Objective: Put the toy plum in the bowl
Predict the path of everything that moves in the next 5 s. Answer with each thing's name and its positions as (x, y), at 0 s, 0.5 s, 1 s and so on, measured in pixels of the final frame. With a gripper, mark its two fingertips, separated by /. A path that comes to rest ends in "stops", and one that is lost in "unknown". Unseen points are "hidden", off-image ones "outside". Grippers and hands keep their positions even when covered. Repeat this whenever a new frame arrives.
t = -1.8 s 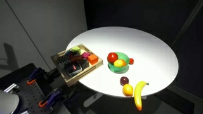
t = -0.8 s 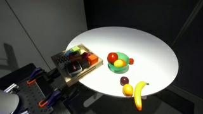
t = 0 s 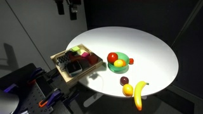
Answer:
gripper: (73, 21)/(62, 16) (94, 27)/(80, 23) (111, 37)/(95, 33) (121, 43)/(105, 40) (120, 43)/(104, 40) (122, 50)/(106, 47) (126, 63)/(109, 59) (131, 71)/(114, 69) (132, 70)/(116, 70) (132, 73)/(117, 73) (131, 77)/(117, 78)

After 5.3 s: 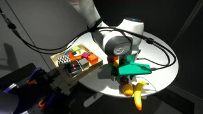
dark purple toy plum: (124, 81) (125, 81) (130, 78) (130, 70) (128, 62) (126, 56) (123, 57) (122, 55) stops
gripper: (130, 79)/(116, 80) (128, 81)/(119, 81) (134, 79)/(125, 79) (138, 72)/(128, 71) (135, 62)/(125, 61) (131, 57)/(121, 55) (130, 54)/(118, 52) (130, 53)/(116, 51) (127, 50)/(113, 48) (120, 51)/(105, 48) (112, 52)/(96, 48)

